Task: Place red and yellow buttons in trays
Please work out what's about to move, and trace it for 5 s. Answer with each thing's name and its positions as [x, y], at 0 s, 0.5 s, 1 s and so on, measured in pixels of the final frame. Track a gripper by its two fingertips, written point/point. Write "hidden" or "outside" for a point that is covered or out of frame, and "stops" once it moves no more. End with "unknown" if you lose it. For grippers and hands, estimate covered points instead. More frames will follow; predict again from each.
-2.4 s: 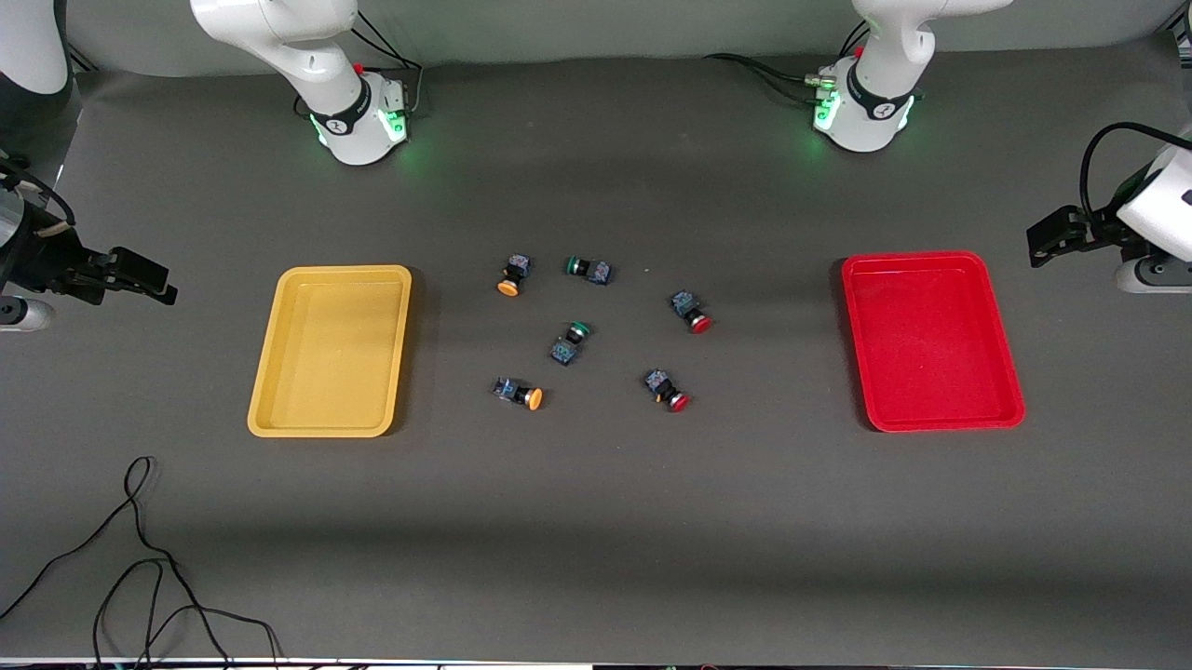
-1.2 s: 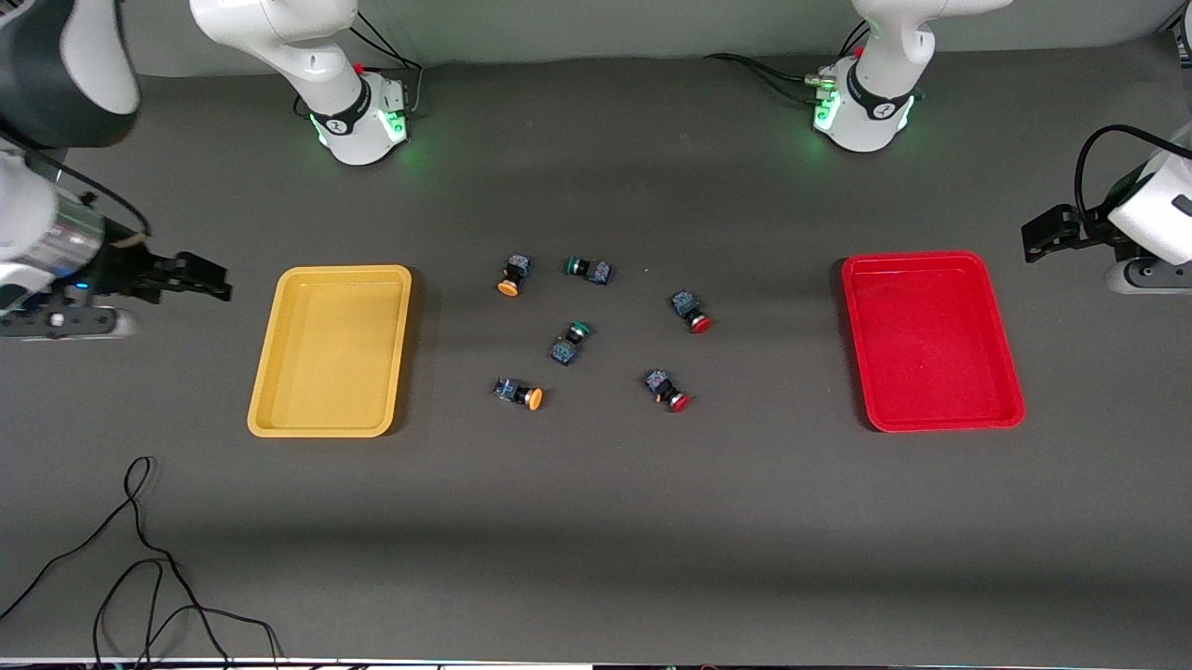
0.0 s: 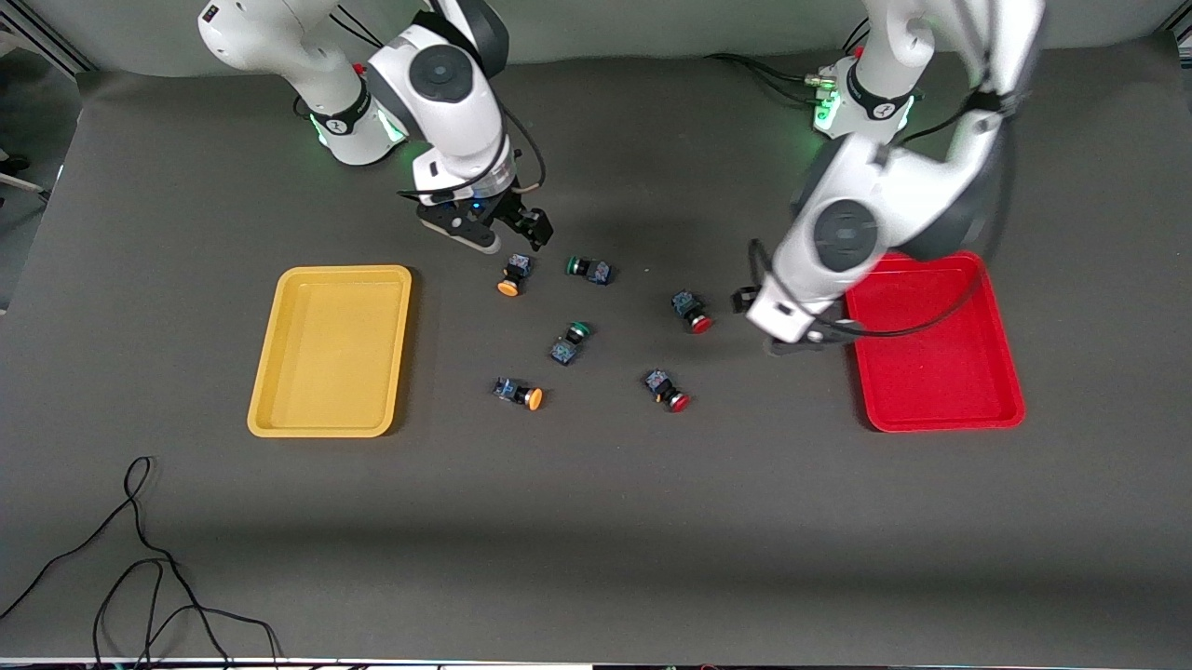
yellow push button 1: [512, 275] [512, 275] [512, 275] [512, 275] [512, 275] [505, 272] [446, 277] [282, 343] [292, 348] [301, 353] [305, 357]
red push button 1: [691, 311] [691, 311] [691, 311] [728, 307] [787, 302] [866, 301] [899, 309] [890, 305] hidden hidden hidden
robot's left gripper: [751, 307]/[805, 295] [688, 317]/[728, 293] [679, 322]/[713, 298] [683, 316]/[699, 304] [728, 302]/[747, 290] [874, 304]/[898, 297] [895, 308]/[917, 302] [890, 303]/[924, 295] [839, 334]/[894, 315] [696, 408]/[734, 371] [661, 409]/[692, 375]
robot's right gripper: [490, 226]/[536, 246] [484, 234]/[529, 252] [498, 265]/[538, 279] [502, 275]/[538, 288] [509, 285]/[527, 291] [488, 264]/[512, 268] [429, 278]/[457, 279] [263, 349]/[290, 348] [273, 355]/[296, 355] [285, 366]/[311, 364] [259, 382]/[310, 376]

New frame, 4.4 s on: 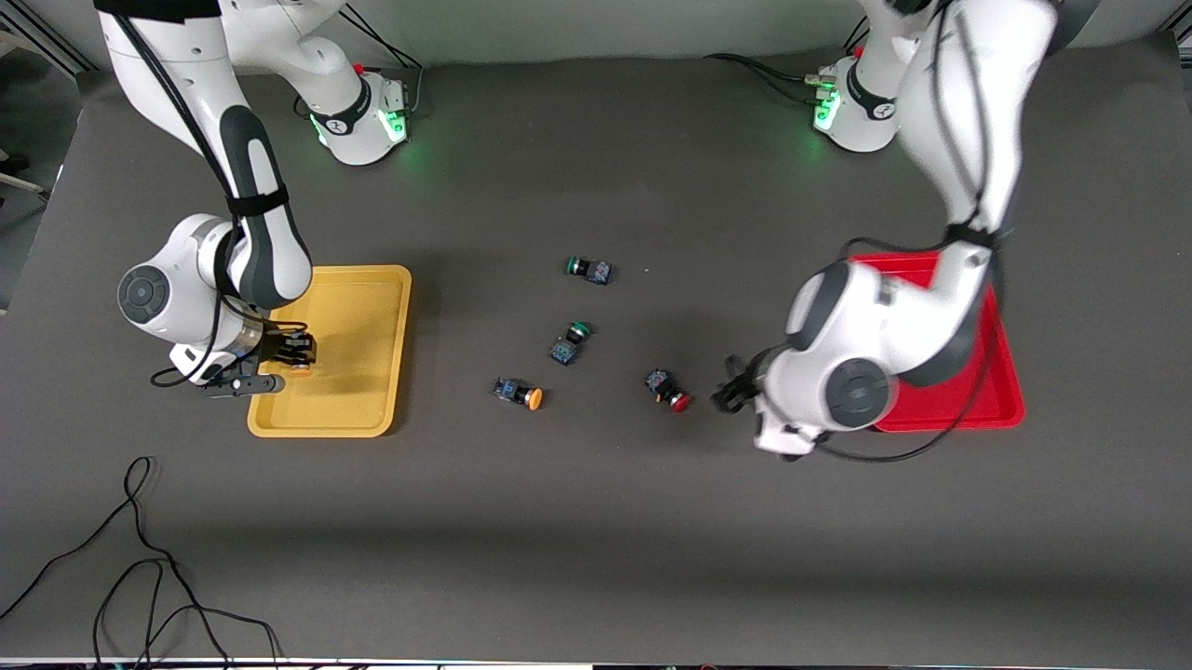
yellow push button 2: [520, 393] [520, 393] [520, 393] [520, 393] [520, 393] [520, 394] [521, 396] [521, 398] hidden hidden [339, 363]
red push button 2: [667, 389] [669, 388] [671, 388] [679, 386] [848, 359] [947, 342] stops
robot's left gripper: [725, 389]/[769, 357] [660, 411]/[691, 375] [660, 407]/[680, 386] [679, 395]/[692, 383] [863, 354]/[882, 347] [952, 350]/[970, 349] [940, 343]/[962, 341] [961, 343]/[1019, 338] [997, 305]/[1072, 298] [997, 290]/[1076, 285] [983, 289]/[1063, 286]
robot's right gripper: [289, 361]/[311, 359] [267, 379]/[316, 373] [278, 391]/[335, 376] [435, 398]/[484, 366] [497, 416]/[535, 380] [507, 416]/[539, 379] [509, 416]/[531, 388] [511, 408]/[523, 394] [482, 381]/[499, 369] [367, 385]/[388, 379] [323, 378]/[342, 377]

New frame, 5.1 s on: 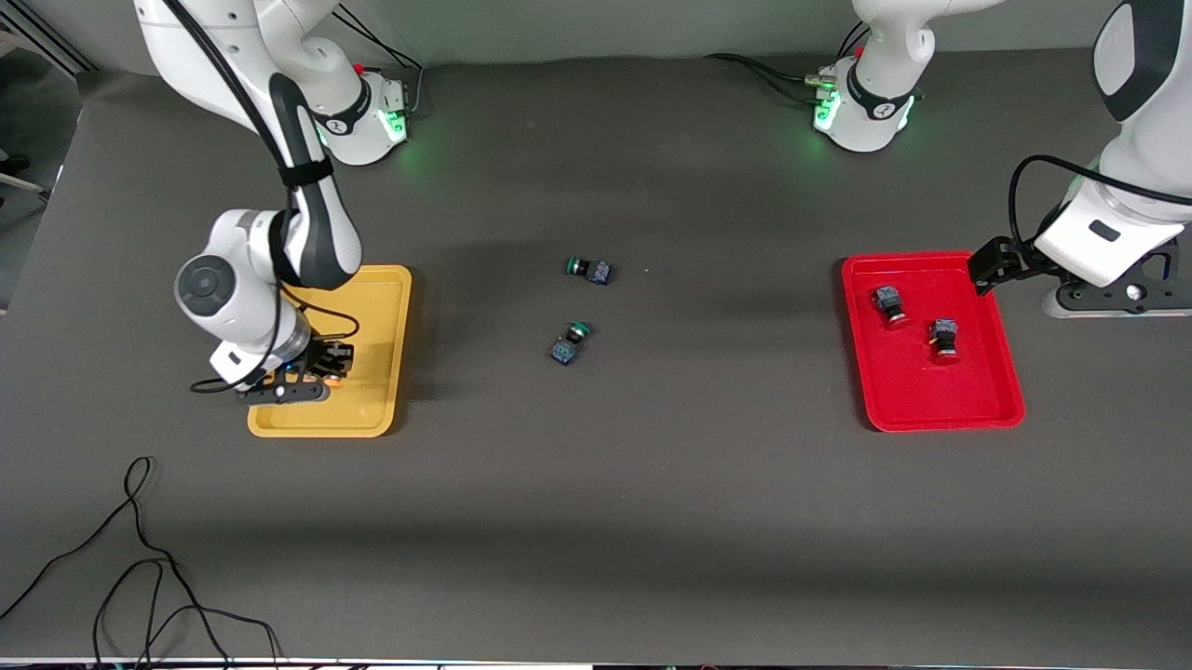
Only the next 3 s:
yellow push button 2: [339, 363] [354, 357] stops
robot's left gripper: [982, 289]/[1061, 286] [991, 292]/[1073, 288] [1015, 282]/[1100, 277] [1021, 277]/[1106, 271] [1032, 273]/[1118, 268] stops
robot's right gripper: [324, 374]/[342, 372] [333, 371]/[366, 369] [299, 376]/[351, 371] [250, 359]/[310, 355] [162, 340]/[225, 337] [129, 305]/[194, 306] [126, 301]/[191, 303]

